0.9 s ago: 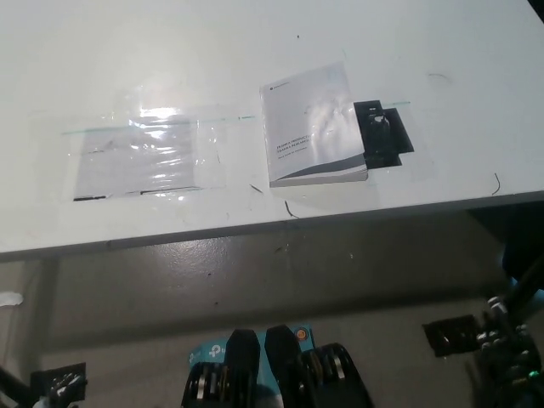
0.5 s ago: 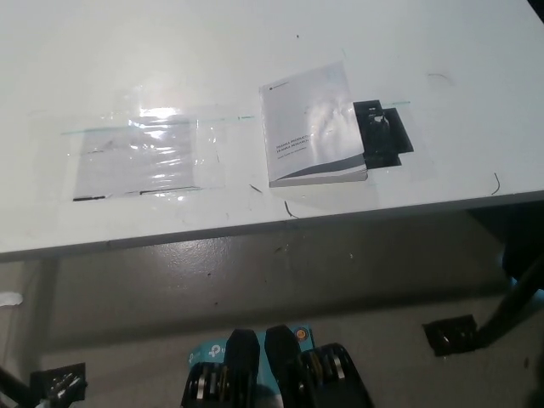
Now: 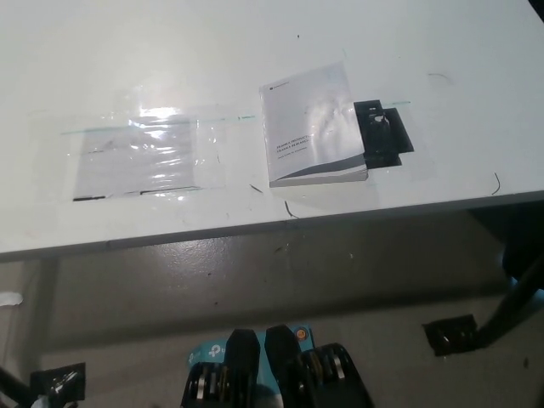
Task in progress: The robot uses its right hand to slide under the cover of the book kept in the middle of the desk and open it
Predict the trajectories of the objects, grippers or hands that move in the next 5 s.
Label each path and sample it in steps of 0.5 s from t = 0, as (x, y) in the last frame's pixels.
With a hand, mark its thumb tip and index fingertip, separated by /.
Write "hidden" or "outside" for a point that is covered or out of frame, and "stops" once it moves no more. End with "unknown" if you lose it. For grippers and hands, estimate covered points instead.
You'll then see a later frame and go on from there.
white paperback book: (313, 127) (313, 127) (313, 127) (313, 127) (313, 127) (313, 127) (313, 127) (310, 121) (308, 121) (297, 124) (280, 131)
right robot hand: outside outside outside (479, 90)/(507, 109) (433, 84)/(460, 100) (377, 89)/(405, 104) (343, 101)/(371, 112) (319, 108)/(345, 107) (311, 101)/(320, 83) (267, 100)/(266, 79) (220, 150)/(212, 117)
left robot hand: (42, 399)/(75, 374) (48, 404)/(85, 382) (41, 406)/(76, 383) (39, 406)/(73, 377) (39, 406)/(75, 379) (39, 405)/(74, 377) (38, 401)/(73, 376) (35, 399)/(71, 375) (33, 393)/(70, 370) (35, 381)/(74, 359) (38, 373)/(77, 352)

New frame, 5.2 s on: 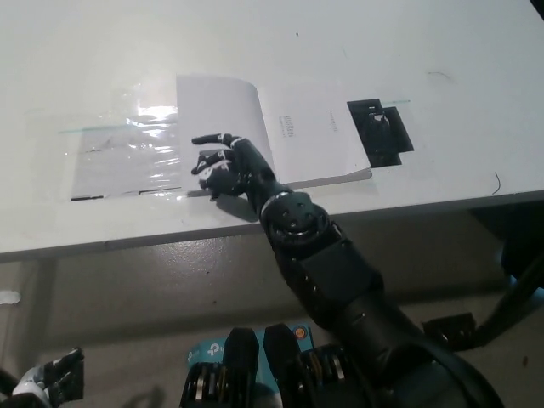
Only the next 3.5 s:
white paperback book: (272, 134) (272, 136) (275, 131) (281, 127) stops
right robot hand: (202, 183)/(193, 141) (207, 188)/(195, 153) (212, 156)/(205, 116) (283, 75)/(284, 33) (377, 25)/(371, 1) outside outside outside
left robot hand: (38, 371)/(78, 351) (38, 373)/(77, 352) (37, 376)/(76, 355) (39, 381)/(77, 363) (38, 388)/(75, 368) stops

